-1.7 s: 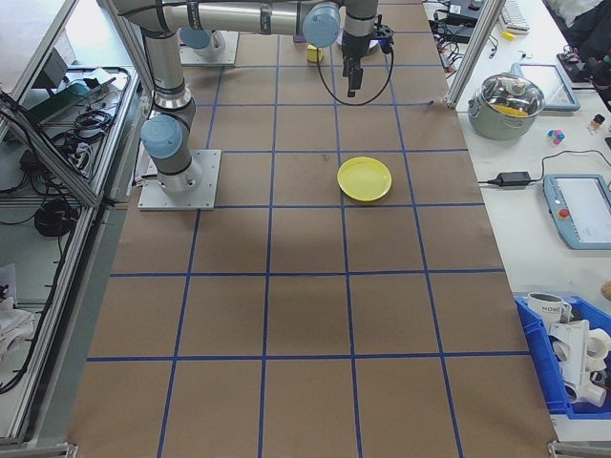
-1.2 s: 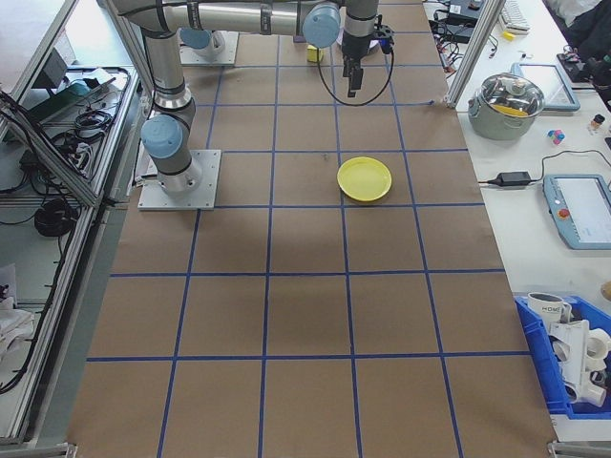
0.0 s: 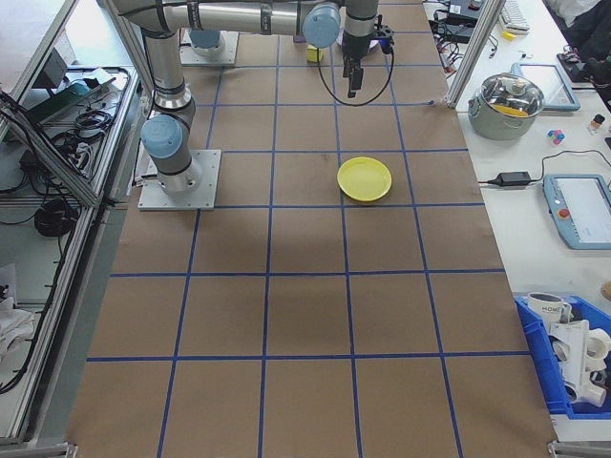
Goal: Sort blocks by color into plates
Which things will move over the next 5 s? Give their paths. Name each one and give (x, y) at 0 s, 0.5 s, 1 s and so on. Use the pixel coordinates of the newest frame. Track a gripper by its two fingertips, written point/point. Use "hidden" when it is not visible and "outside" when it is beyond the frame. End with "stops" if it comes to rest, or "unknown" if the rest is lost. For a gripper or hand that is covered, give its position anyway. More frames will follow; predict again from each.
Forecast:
robot's left gripper: outside outside outside outside outside/(309, 7) (299, 9)/(302, 20) (301, 16)/(303, 28) (301, 19)/(303, 30) (301, 22)/(302, 33) (301, 29)/(301, 33) (301, 30)/(301, 30)

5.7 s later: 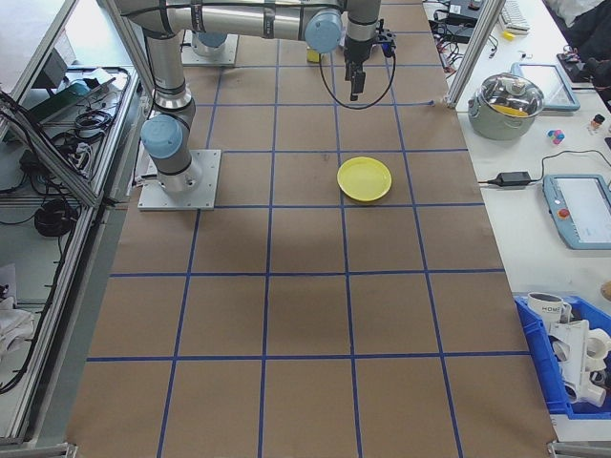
robot's left gripper: (327, 8)/(327, 8) (350, 10)/(350, 12) (357, 17)/(358, 27) (358, 19)/(359, 28) (361, 12)/(361, 23) (349, 10)/(345, 21) (332, 30)/(327, 41) (326, 40)/(322, 50) (320, 45)/(317, 55) (317, 54)/(317, 55) (316, 53)/(316, 53)

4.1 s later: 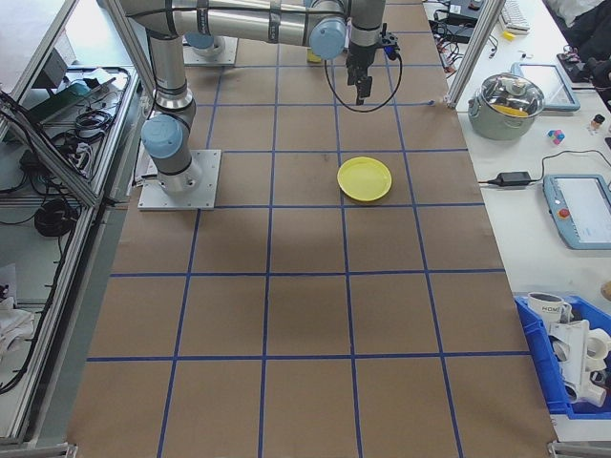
yellow block: (314, 52) (314, 52) (315, 51) (313, 61) (309, 80) (308, 94) (308, 104) (309, 114) stops
robot's left gripper: (320, 45)/(317, 56) (317, 54)/(317, 55) (316, 53)/(316, 53) (320, 54)/(320, 54) (315, 78)/(315, 78) (306, 104)/(306, 106) (309, 106)/(308, 119) (315, 102)/(314, 114) (329, 66)/(328, 77) (330, 16)/(328, 26) outside
robot's right gripper: (351, 85)/(359, 104) (352, 85)/(360, 104) (352, 85)/(360, 104) (351, 86)/(359, 104) (350, 90)/(358, 108) (350, 94)/(358, 112) (352, 94)/(359, 113) (352, 95)/(359, 113) (348, 95)/(355, 114) (337, 91)/(341, 111) (325, 92)/(326, 111)

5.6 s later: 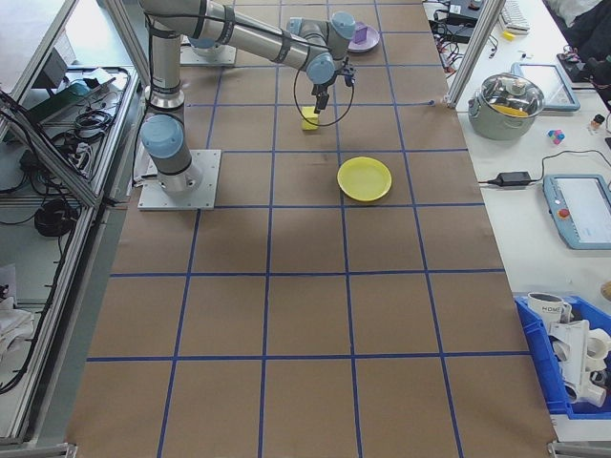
yellow block: (309, 118) (309, 118) (310, 118) (317, 122) (338, 133) (359, 145) (368, 157) (369, 169) (370, 180) stops
robot's right gripper: (316, 96)/(318, 113) (310, 102)/(313, 119) (308, 118)/(308, 120) (315, 118)/(315, 118) (341, 111)/(341, 111) (366, 137)/(366, 137) (365, 156)/(368, 163) (363, 153)/(369, 172) (367, 145)/(372, 164) (355, 107)/(357, 126) (332, 75)/(331, 94)

